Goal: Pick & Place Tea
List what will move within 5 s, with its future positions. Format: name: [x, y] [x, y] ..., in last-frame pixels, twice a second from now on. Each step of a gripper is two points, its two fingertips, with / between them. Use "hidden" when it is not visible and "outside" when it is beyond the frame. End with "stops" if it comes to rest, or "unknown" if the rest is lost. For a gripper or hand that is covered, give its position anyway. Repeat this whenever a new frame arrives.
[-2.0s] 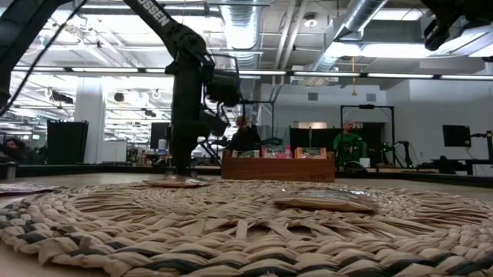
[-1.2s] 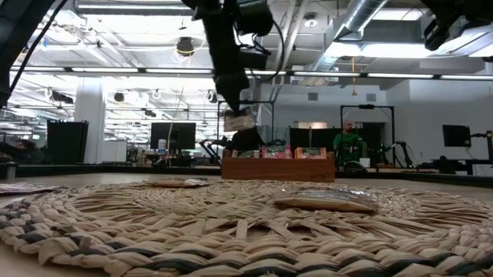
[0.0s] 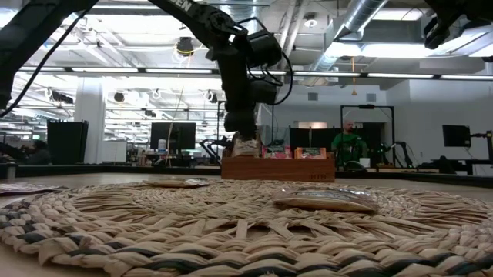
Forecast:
beige tea packet: [246, 152] [243, 159] stops
beige tea packet: [176, 183] [176, 183] [176, 183] [176, 183] [176, 183] [176, 183] [176, 183] [176, 183] [176, 183] [180, 176] [184, 172]
robot's left gripper: [247, 135]/[247, 135] [243, 145]/[243, 145] [242, 143]/[242, 143] [243, 142]/[242, 145] [238, 100]/[237, 105] [219, 87]/[217, 81] [204, 151]/[200, 151] [198, 163]/[192, 163] [196, 170]/[190, 173] [197, 184]/[190, 187] [198, 184]/[193, 188]

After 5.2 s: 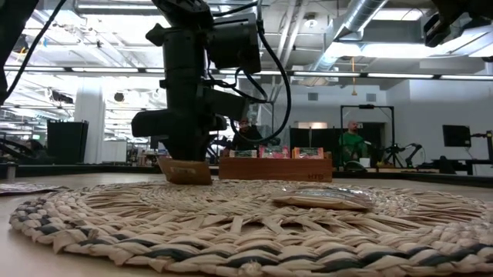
beige tea packet: [186, 172] [188, 174] [206, 167] [217, 136] [227, 105] [234, 111] [237, 125] [237, 138] [241, 121] [246, 128] [240, 141]
robot's left gripper: [196, 186]/[194, 187] [196, 185]/[196, 185] [204, 153]/[204, 153] [202, 125]/[202, 125] [225, 83]/[225, 83] [226, 89]/[226, 89] [229, 113]/[229, 113] [236, 122]/[236, 122] [240, 105]/[240, 105] [244, 110]/[244, 110] [240, 125]/[240, 125]

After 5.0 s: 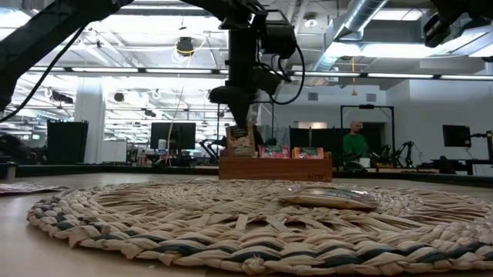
beige tea packet: [240, 141] [240, 145] [239, 149] [240, 151] [241, 156] [240, 162] stops
robot's left gripper: [240, 125]/[240, 125] [239, 128]/[239, 128] [237, 136]/[237, 136] [242, 138]/[242, 138] [242, 138]/[242, 138] [236, 137]/[234, 138] [207, 83]/[208, 81] [194, 46]/[195, 44] [126, 112]/[123, 114] [82, 130]/[74, 131] [78, 151]/[55, 152]

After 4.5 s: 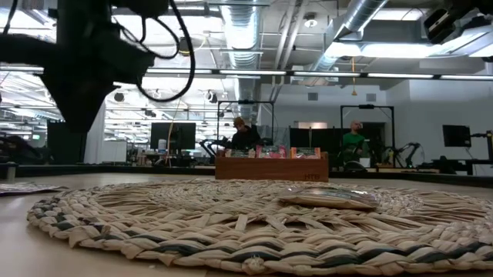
beige tea packet: [26, 189] [26, 189] [26, 189] [26, 189] [26, 189] [27, 188] [31, 186] [42, 178] [89, 141] [173, 103] [219, 111]
robot's left gripper: [82, 130]/[74, 131] [78, 151]/[55, 152] [77, 153]/[49, 153] [58, 168]/[24, 167] [67, 173]/[34, 173] [53, 192]/[18, 194] [39, 194]/[27, 195] [46, 184]/[45, 184] [85, 121]/[85, 121] [180, 88]/[180, 88] [218, 109]/[218, 109]

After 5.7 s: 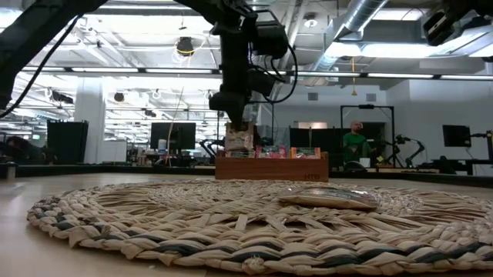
beige tea packet: [240, 138] [240, 144] [240, 149] [240, 151] [240, 152] [241, 153] [241, 154] stops
robot's left gripper: [237, 126]/[237, 126] [239, 129]/[239, 129] [238, 135]/[238, 135] [236, 139]/[236, 139] [237, 142]/[237, 142] [238, 142]/[238, 142] [240, 141]/[239, 143] [239, 141]/[238, 143] [236, 134]/[234, 141] [217, 69]/[222, 64] [151, 94]/[160, 88]

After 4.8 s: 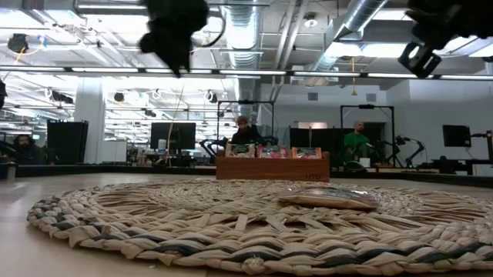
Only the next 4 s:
robot's left gripper: [181, 77]/[189, 72] [131, 110]/[140, 103] [115, 119]/[122, 113] [110, 132]/[111, 124] [104, 98]/[98, 83] [94, 99]/[86, 85] stops
robot's right gripper: outside/[410, 13] outside/[370, 2] outside [349, 13]/[339, 27] [303, 70]/[300, 86] [315, 126]/[311, 141] [323, 143]/[319, 151] [327, 188]/[324, 191] [331, 193]/[329, 195]

